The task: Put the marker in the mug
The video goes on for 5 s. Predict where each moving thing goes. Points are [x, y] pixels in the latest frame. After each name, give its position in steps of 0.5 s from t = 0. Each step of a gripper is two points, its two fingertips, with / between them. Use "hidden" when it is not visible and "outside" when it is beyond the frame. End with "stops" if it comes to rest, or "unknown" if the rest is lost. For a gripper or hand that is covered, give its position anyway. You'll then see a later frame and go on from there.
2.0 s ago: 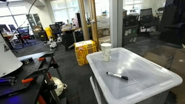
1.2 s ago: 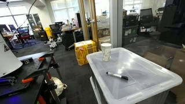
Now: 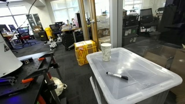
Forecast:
gripper: outside outside outside outside [104, 9]/[99, 6] [109, 19]/[105, 12] [116, 34]/[113, 26] [122, 45]/[119, 36] [123, 54]/[120, 46] [121, 58]/[119, 49] [120, 60]/[118, 51]

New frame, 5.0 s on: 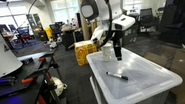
black and white marker: [117, 76] [117, 76] [117, 76] [117, 76] [117, 76] [117, 76] [117, 76] [117, 76] [118, 76] [119, 75] [121, 74]
gripper: [120, 60]/[118, 51] [120, 61]/[118, 52] [118, 67]/[118, 57] [120, 69]/[119, 60] [121, 72]/[121, 62] [120, 76]/[121, 65] [119, 78]/[120, 67] [119, 78]/[120, 70] [119, 78]/[120, 72] [120, 76]/[121, 74] [122, 75]/[122, 73]

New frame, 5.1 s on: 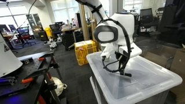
black and white marker: [121, 73] [124, 68] [128, 63] [129, 58] [129, 50] [128, 46] [127, 42] [123, 40] [121, 40] [120, 39] [120, 37]
gripper: [122, 75]/[123, 73] [127, 70]/[127, 68] [130, 64]/[130, 62] [131, 57]/[131, 56] [131, 49]/[131, 49] [129, 44]/[129, 44] [128, 40]/[128, 40] [124, 38]/[124, 38] [121, 38]/[121, 38] [121, 37]/[121, 37] [121, 36]/[121, 36]

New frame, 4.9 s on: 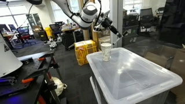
black and white marker: [120, 38] [119, 36] [115, 36] [111, 37] [109, 40] [107, 47] [106, 51] stops
gripper: [121, 36]/[121, 36] [120, 34]/[120, 35] [116, 35]/[116, 35] [111, 36]/[112, 36] [109, 38]/[110, 38] [110, 39]/[111, 39] [110, 38]/[112, 38] [110, 35]/[113, 35] [112, 33]/[115, 32] [113, 31]/[116, 28] [114, 28]/[116, 24]

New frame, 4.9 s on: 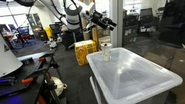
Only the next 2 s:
gripper: [114, 28]/[116, 25] [113, 25]/[115, 21] [113, 22]/[114, 18] [113, 19]/[114, 15] [113, 18]/[114, 15]

